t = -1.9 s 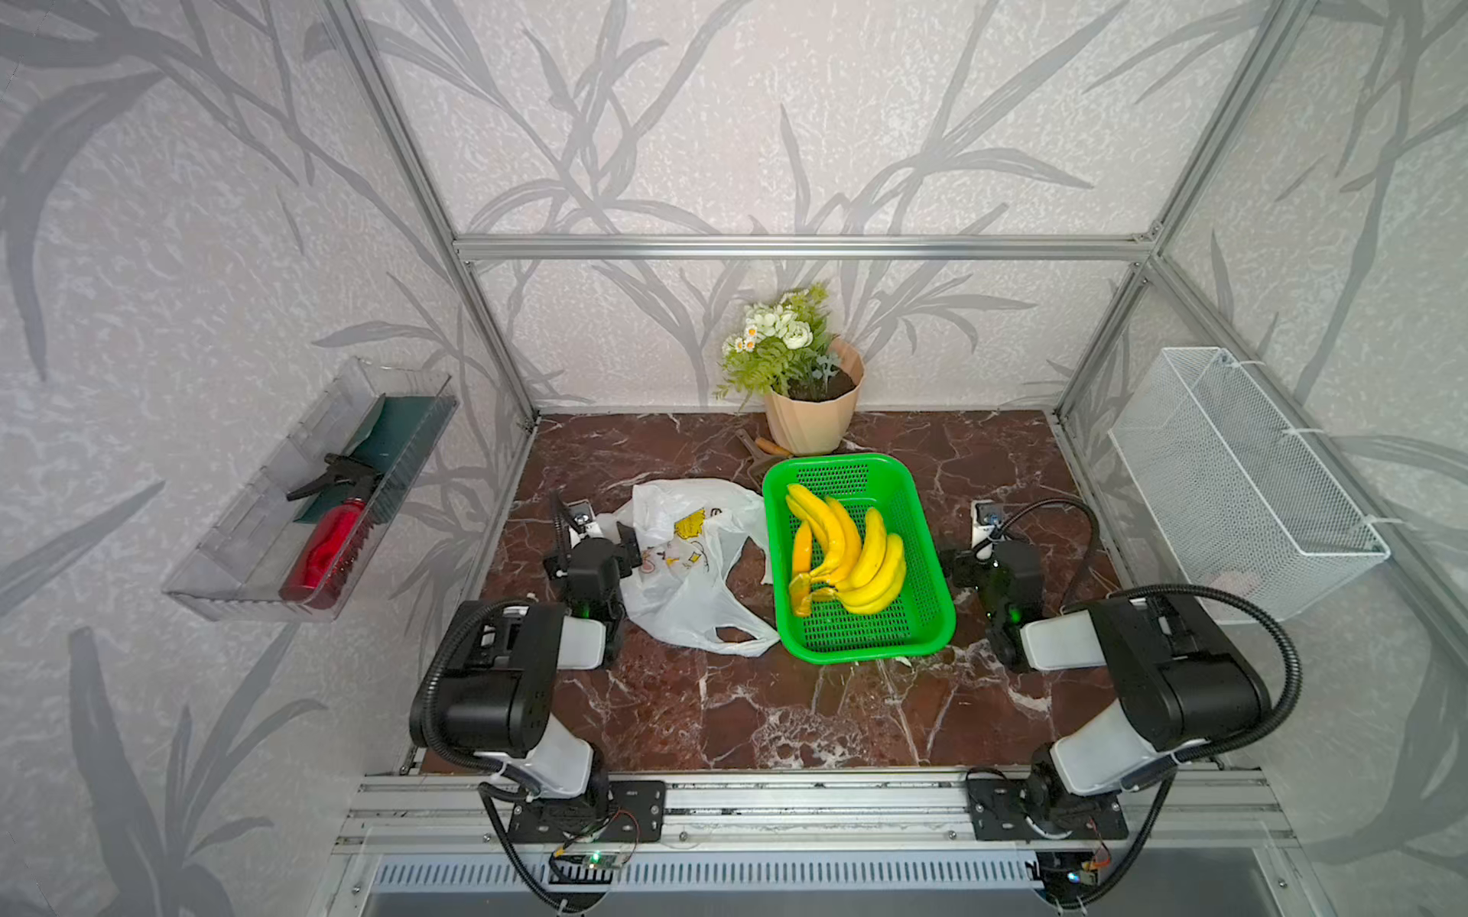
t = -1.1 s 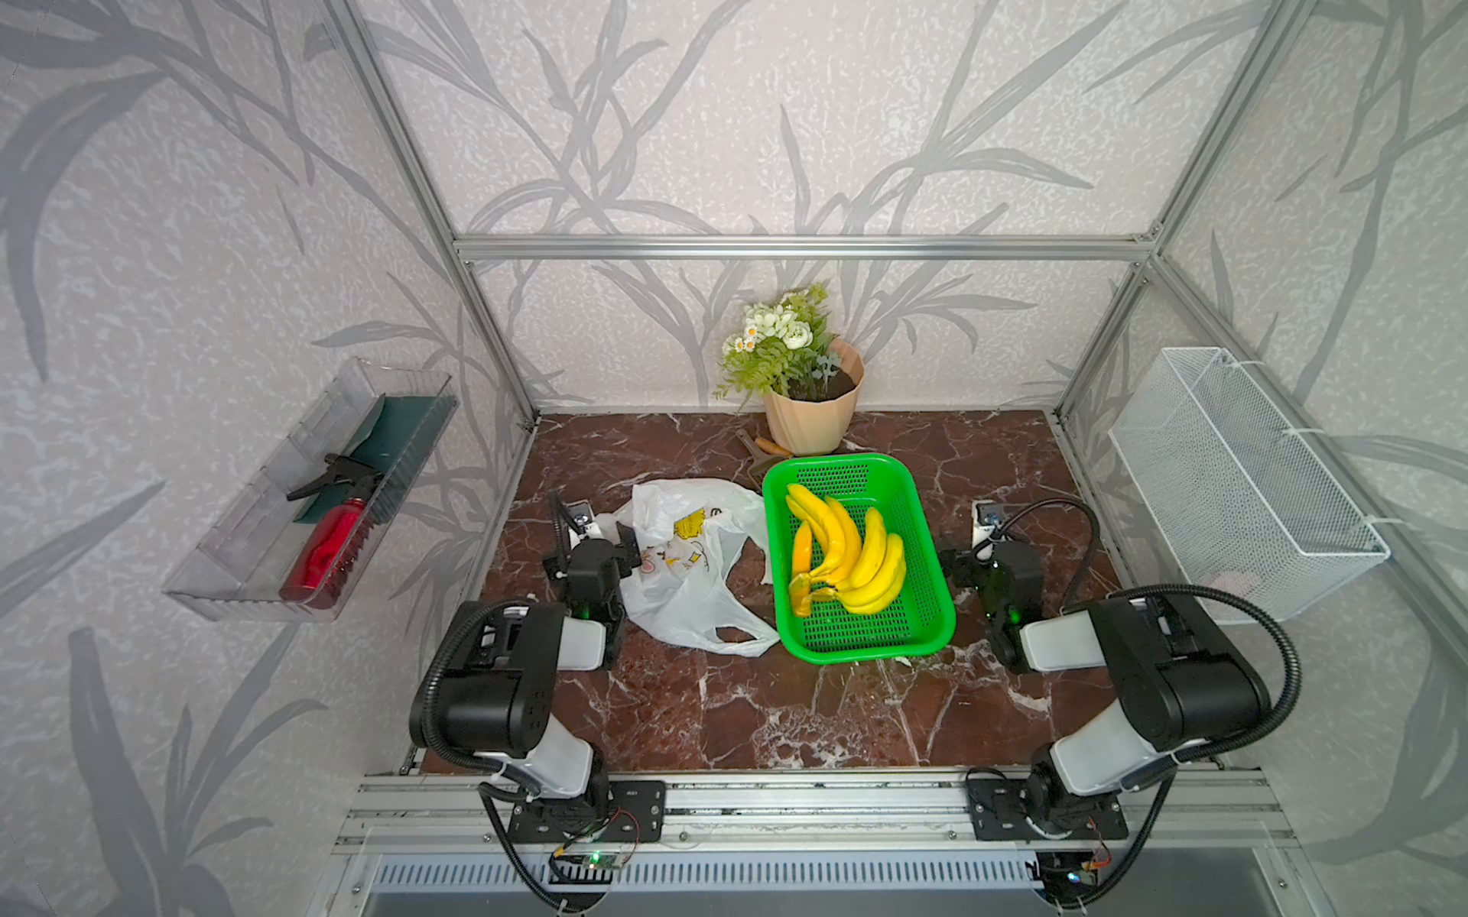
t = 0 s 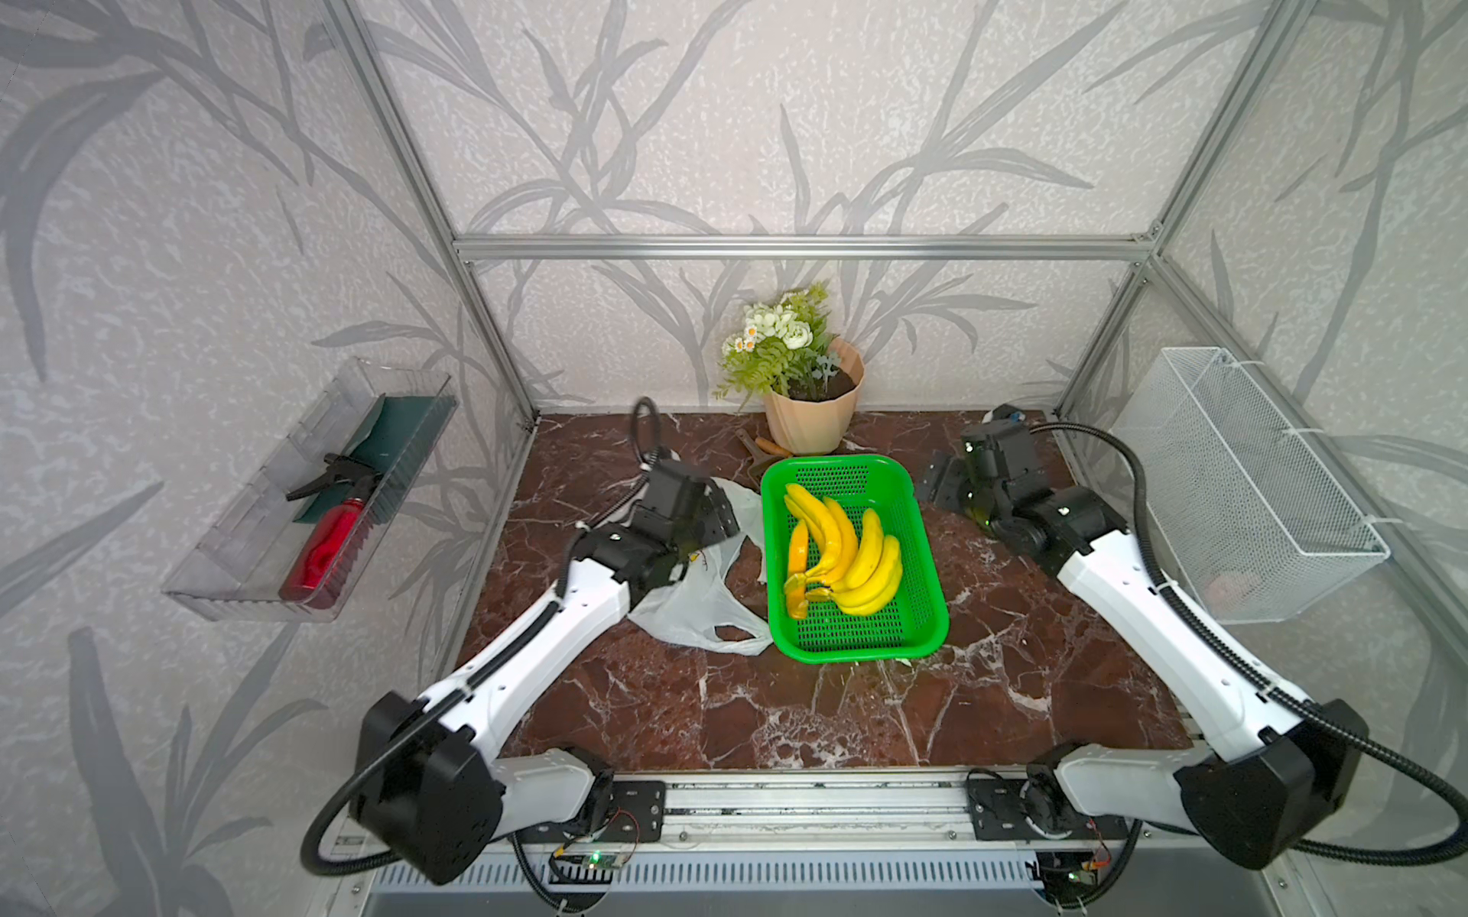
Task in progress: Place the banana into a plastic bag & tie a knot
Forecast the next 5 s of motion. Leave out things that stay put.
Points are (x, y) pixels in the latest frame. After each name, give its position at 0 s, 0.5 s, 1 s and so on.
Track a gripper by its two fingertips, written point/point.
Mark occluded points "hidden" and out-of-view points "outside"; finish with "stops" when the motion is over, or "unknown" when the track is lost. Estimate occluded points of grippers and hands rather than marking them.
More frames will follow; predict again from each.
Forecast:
robot's left gripper: (679, 522)/(724, 504) (702, 555)/(727, 550) (705, 558)/(727, 554) (709, 557)/(710, 557) (693, 531)/(694, 531) (684, 535)/(685, 535) (657, 507)/(658, 507) (665, 505)/(666, 506) (658, 530)/(659, 530) (659, 557)/(660, 557) (692, 569)/(693, 569)
robot's right gripper: (926, 468)/(985, 490) (890, 552)/(941, 558) (880, 559)/(928, 565) (879, 558)/(922, 564) (848, 561)/(877, 571) (789, 568)/(811, 580) (746, 541)/(781, 546) (726, 573)/(751, 572) (757, 541)/(758, 541) (786, 508)/(787, 509) (792, 506)/(814, 516)

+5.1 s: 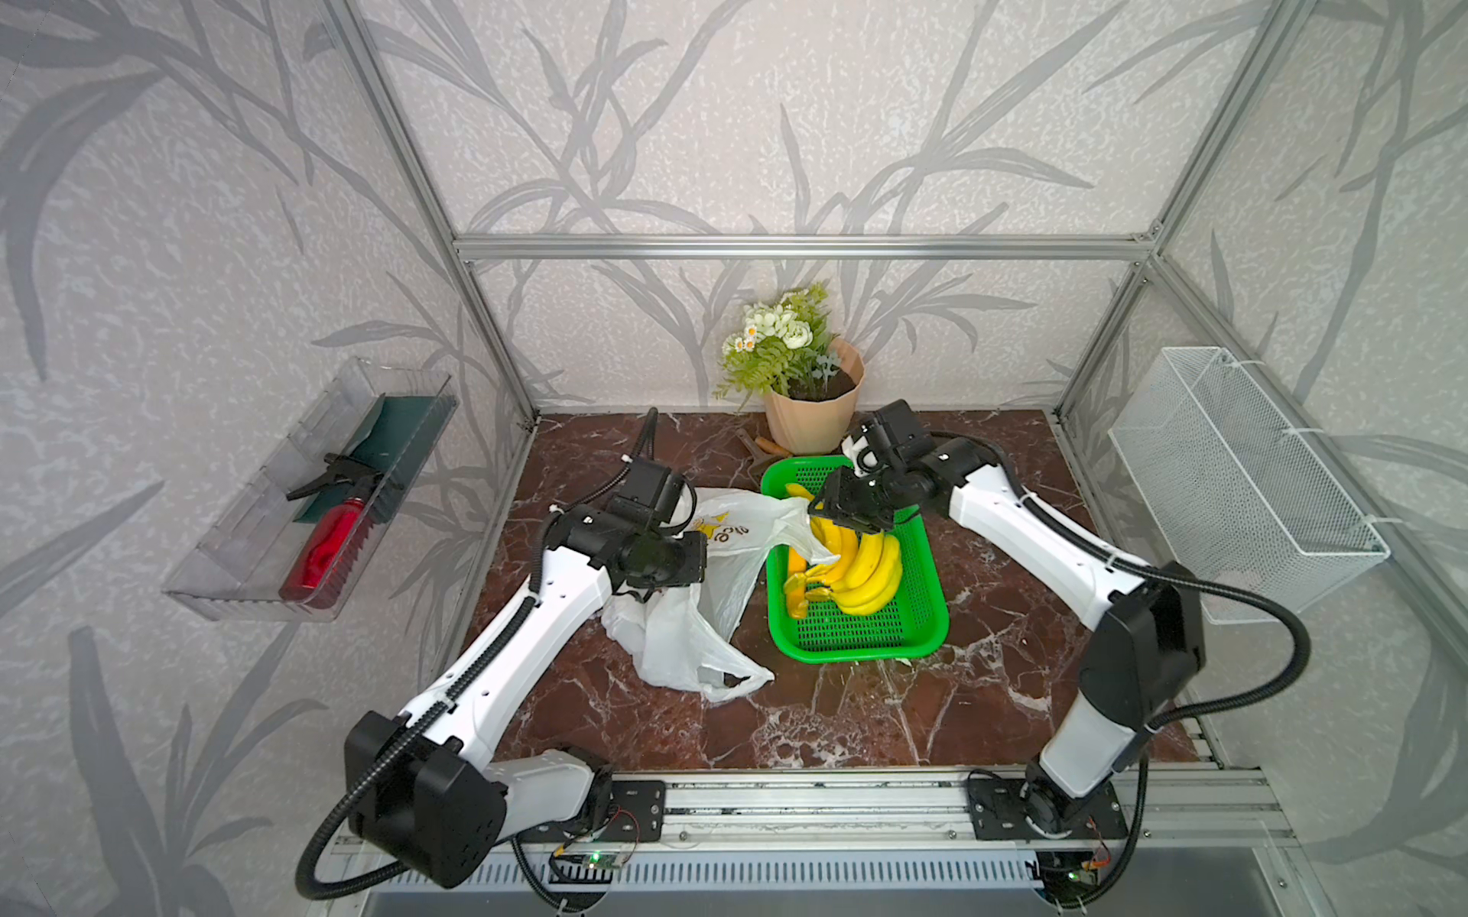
single orange-yellow banana: (796, 569) (796, 569) (796, 569) (796, 569) (796, 569) (794, 572) (796, 588) (819, 627) (823, 624) (763, 630) (718, 582)
robot's left gripper: (696, 569)/(697, 569) (701, 569)/(702, 569) (701, 566)/(702, 566) (705, 565)/(706, 565) (706, 564)/(708, 564) (706, 564)/(708, 564) (708, 558)/(709, 558) (707, 549)/(708, 549) (707, 552)/(708, 552) (714, 547)/(715, 547) (725, 545)/(726, 545)
robot's right gripper: (809, 510)/(832, 520) (872, 575)/(892, 580) (831, 592)/(853, 609) (806, 590)/(834, 600) (791, 608)/(809, 611) (806, 611)/(809, 611) (818, 621)/(821, 621) (877, 676)/(880, 675) (902, 654)/(905, 653) (810, 657)/(813, 656) (734, 591)/(736, 591)

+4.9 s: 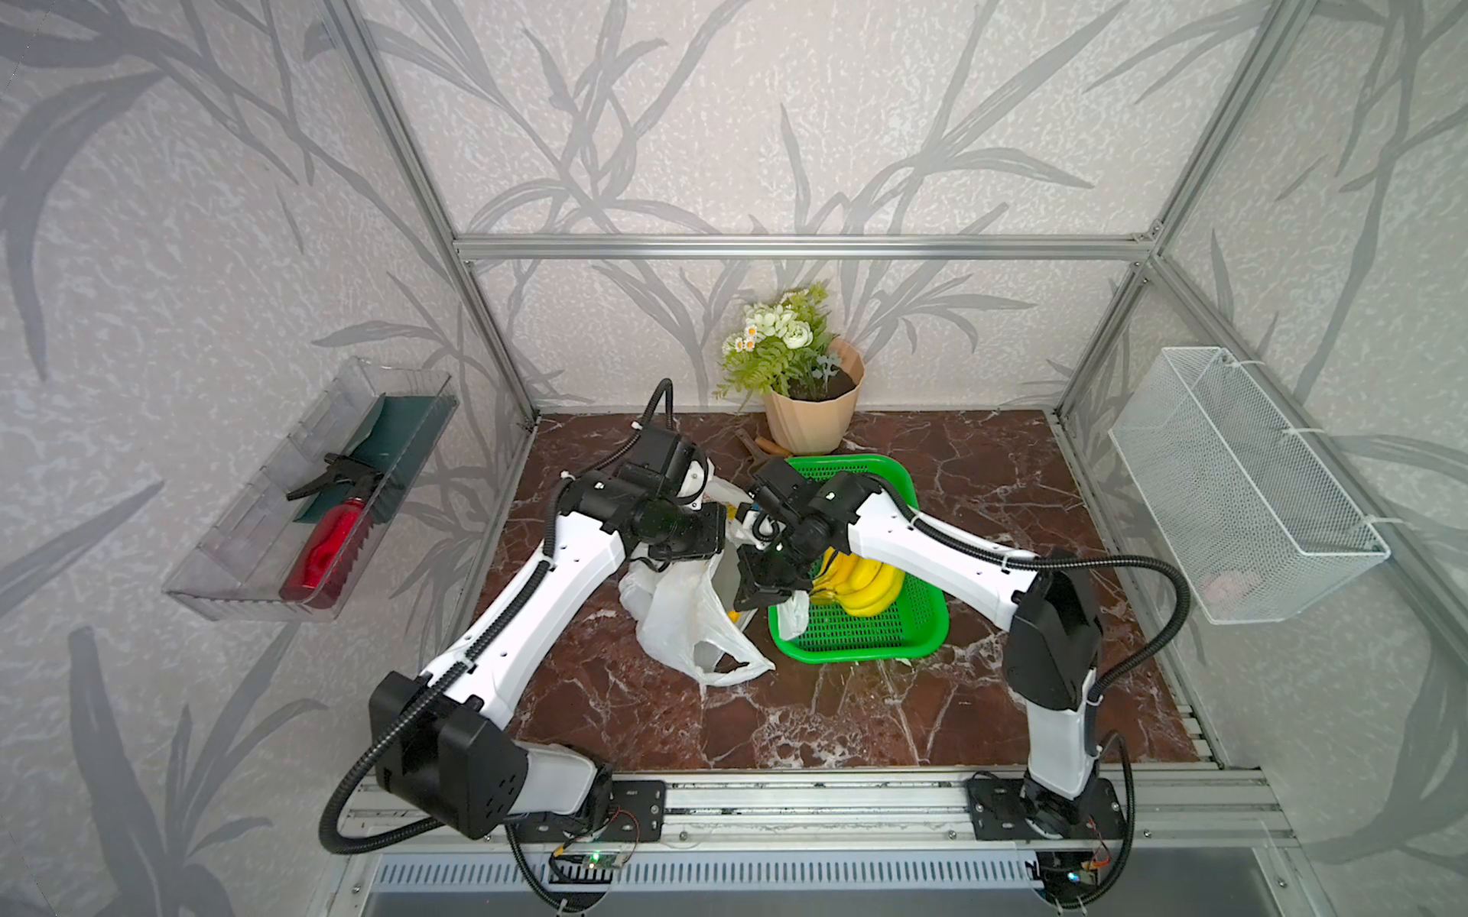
white plastic bag: (700, 585) (700, 571) (694, 563) (693, 562) (695, 558) (723, 532) (732, 546) stops
single orange-yellow banana: (720, 585) (709, 570) (701, 555) (700, 552) (700, 552) (734, 550) (739, 566) stops
robot's left gripper: (723, 545)/(724, 545) (735, 545)/(736, 545) (693, 541)/(694, 541) (691, 538)/(692, 538) (691, 536)/(692, 536) (670, 487)/(671, 487) (677, 521)/(678, 521) (676, 537)/(677, 536) stops
robot's right gripper: (737, 608)/(740, 608) (725, 552)/(729, 555) (739, 547)/(766, 559) (733, 580)/(756, 591) (737, 580)/(739, 580) (757, 498)/(758, 498) (778, 539)/(780, 539) (842, 551)/(872, 553) (831, 579)/(855, 593) (800, 594)/(818, 613) (806, 595)/(814, 604)

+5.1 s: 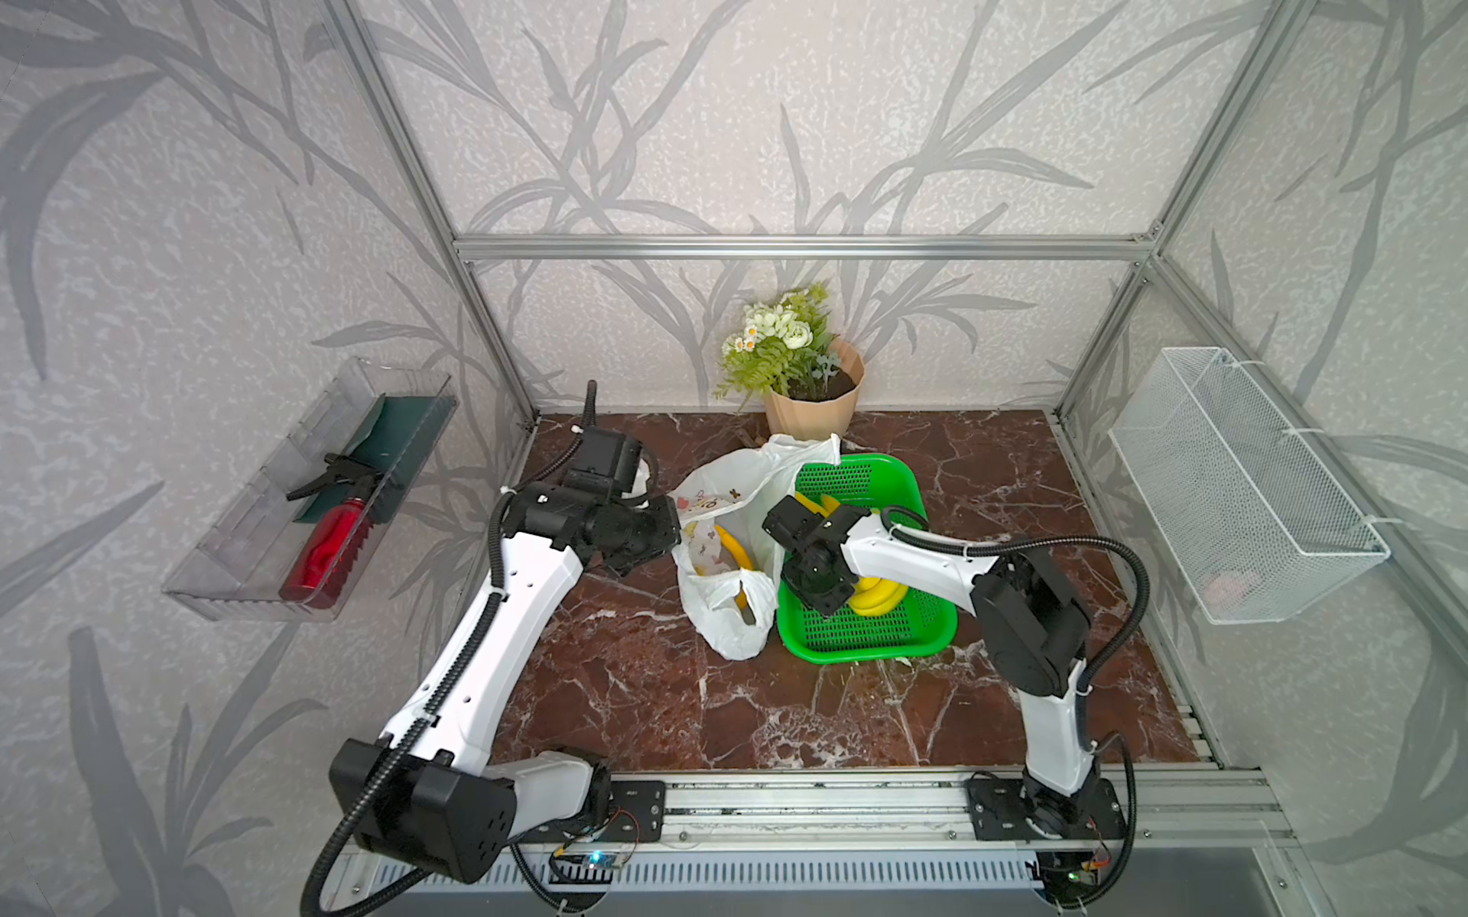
white plastic bag: (736, 546) (736, 546) (736, 546) (735, 546) (716, 558) (692, 577) (695, 590) (697, 601) (700, 594) (700, 587) (696, 579)
single orange-yellow banana: (739, 569) (739, 569) (739, 569) (738, 571) (730, 581) (719, 591) (717, 596) stops
pair of yellow bananas: (833, 539) (869, 443) (831, 464) (768, 525) (731, 543) (711, 555) (716, 569) stops
robot's left gripper: (676, 541)/(677, 541) (676, 543)/(677, 543) (677, 542)/(678, 541) (678, 541)/(679, 541) (690, 537)/(691, 536) (694, 538)/(695, 538) (709, 542)/(710, 541) (708, 551)/(709, 550) (689, 579)/(730, 572) (731, 669)/(771, 682) (758, 676)/(814, 712)
robot's right gripper: (808, 597)/(810, 599) (850, 539)/(853, 541) (886, 543)/(890, 543) (863, 570)/(867, 568) (789, 575)/(793, 573) (769, 599)/(773, 597) (764, 604)/(768, 602) (733, 558)/(765, 539) (811, 622)/(848, 597) (752, 638)/(792, 626) (774, 634)/(776, 634)

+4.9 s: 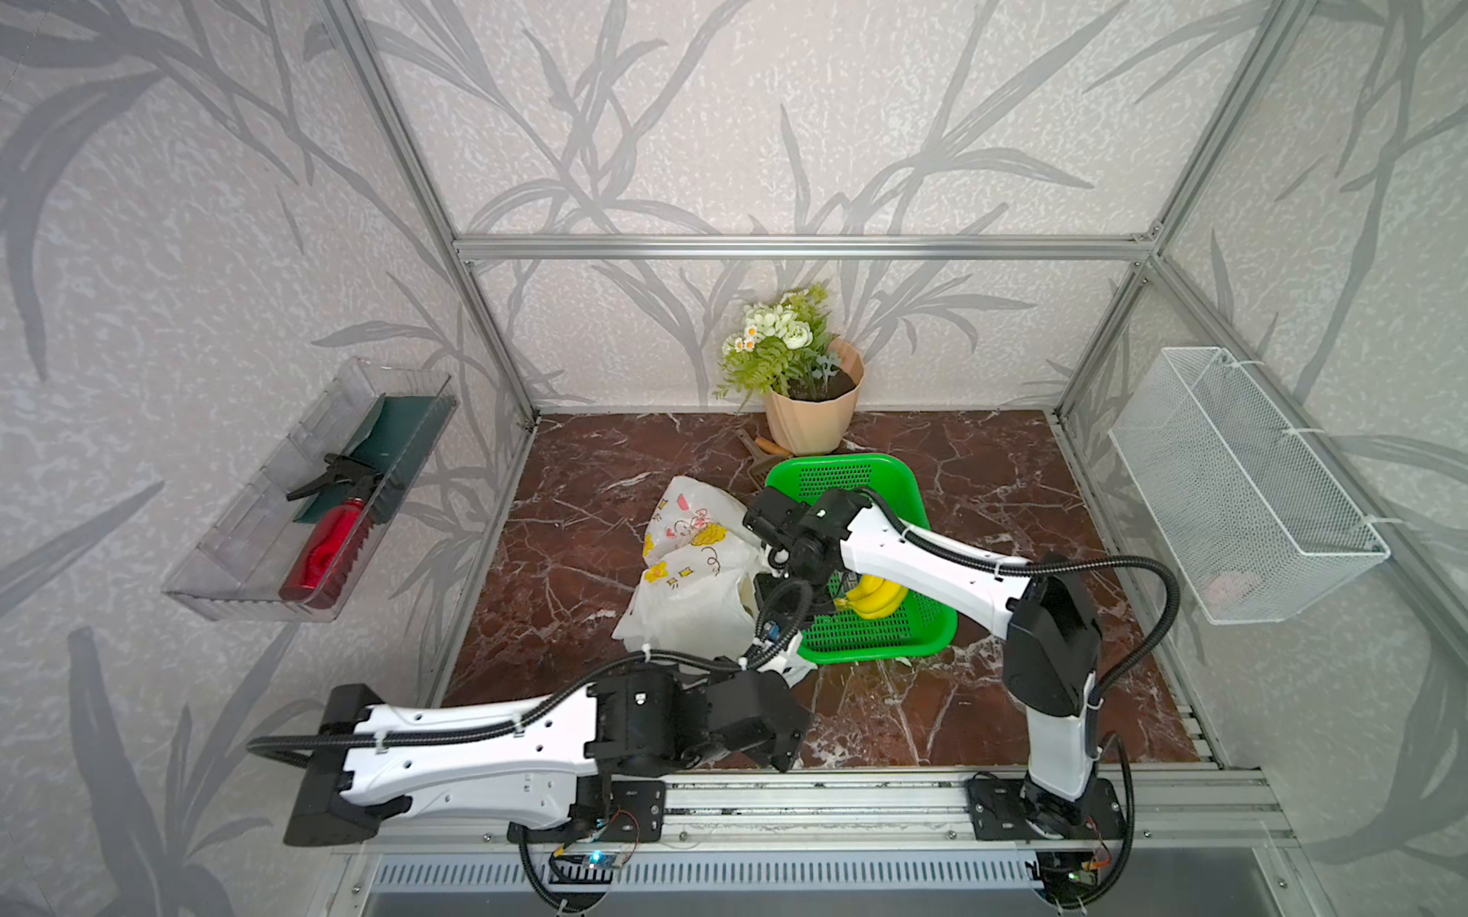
white plastic bag: (695, 580) (697, 578) (657, 580) (664, 587) (689, 580) (697, 552) (787, 514) (788, 496) (765, 500) (739, 522) (733, 529)
green plastic basket: (862, 557) (862, 557) (862, 557) (862, 557) (862, 557) (862, 557) (903, 557) (936, 559) stops
pair of yellow bananas: (707, 578) (713, 578) (673, 561) (663, 572) (689, 568) (714, 558) (793, 501) (802, 488) (784, 490) (760, 503) (755, 508)
bunch of three yellow bananas: (876, 573) (876, 573) (876, 573) (876, 573) (876, 573) (876, 573) (921, 575) (953, 581) stops
robot's left gripper: (755, 682)/(810, 717) (766, 655)/(767, 656) (609, 559)/(611, 559) (574, 547)/(575, 547) (660, 514)/(661, 513) (622, 467)/(623, 467) (743, 470)/(744, 469) (714, 441)/(715, 440) (661, 458)/(662, 457) (647, 455)/(648, 455) (654, 489)/(655, 488)
robot's right gripper: (771, 635)/(775, 635) (786, 628)/(788, 628) (772, 534)/(774, 535) (778, 478)/(779, 479) (783, 445)/(784, 445) (826, 444)/(827, 445) (934, 434)/(935, 435) (916, 432)/(917, 432) (891, 481)/(893, 482) (878, 465)/(896, 472) (933, 516)/(975, 506)

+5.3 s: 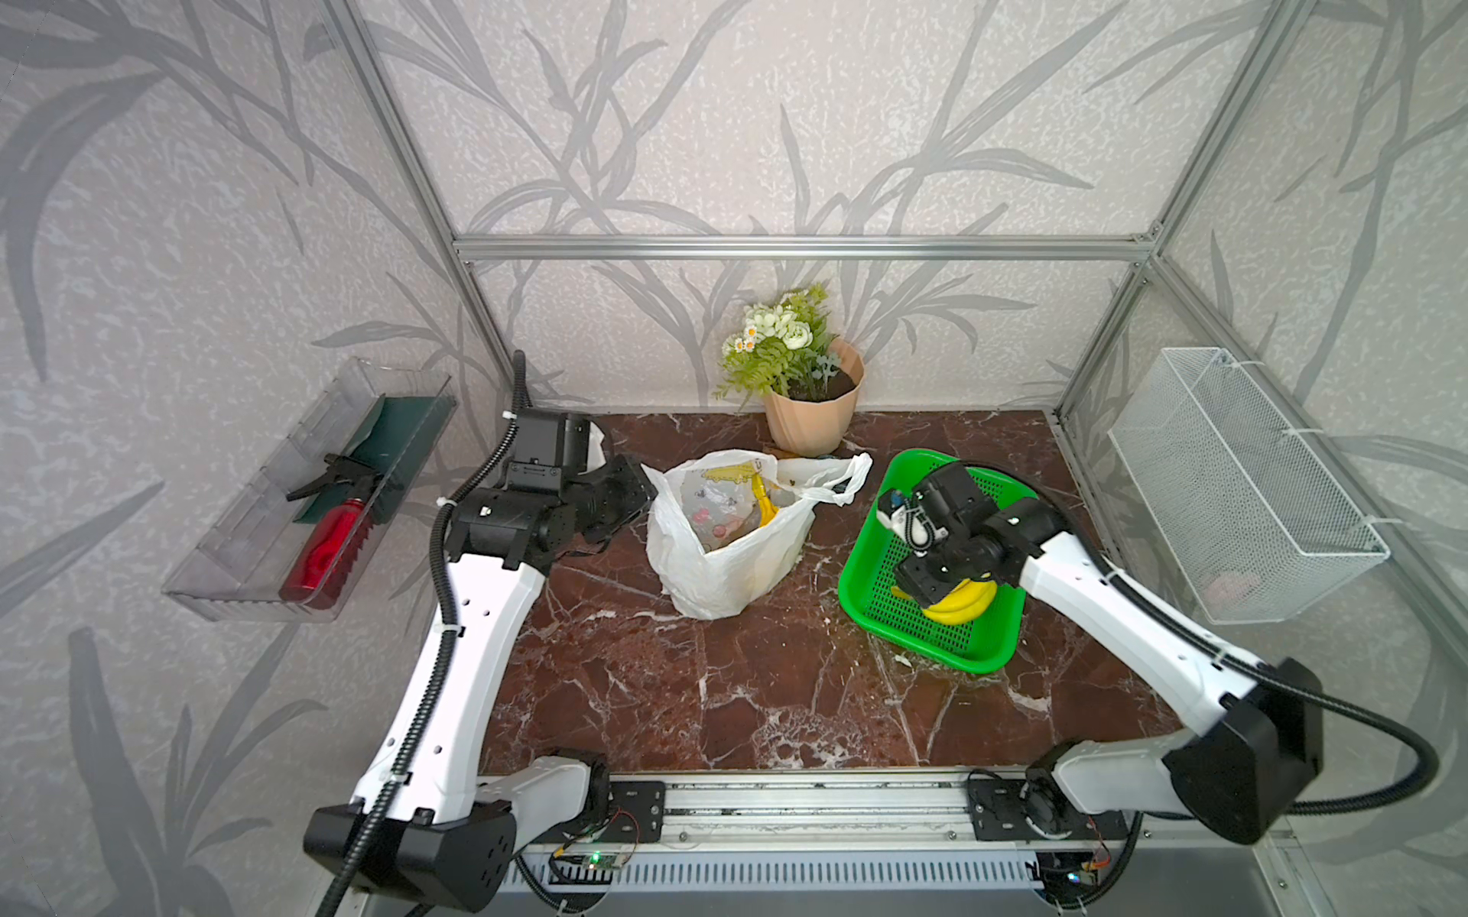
robot's left gripper: (655, 491)/(656, 490) (657, 491)/(657, 491) (658, 492)/(659, 491) (660, 491)/(661, 490) (661, 491)/(662, 490) (661, 491)/(662, 490) (661, 490)/(662, 489) (668, 487)/(669, 486) (676, 506)/(678, 505) stops
robot's right gripper: (901, 585)/(930, 560) (896, 608)/(913, 577) (904, 600)/(915, 577) (924, 612)/(937, 589) (922, 606)/(922, 604) (870, 539)/(871, 538) (916, 550)/(923, 553) (893, 548)/(918, 573) (908, 570)/(919, 600) stops

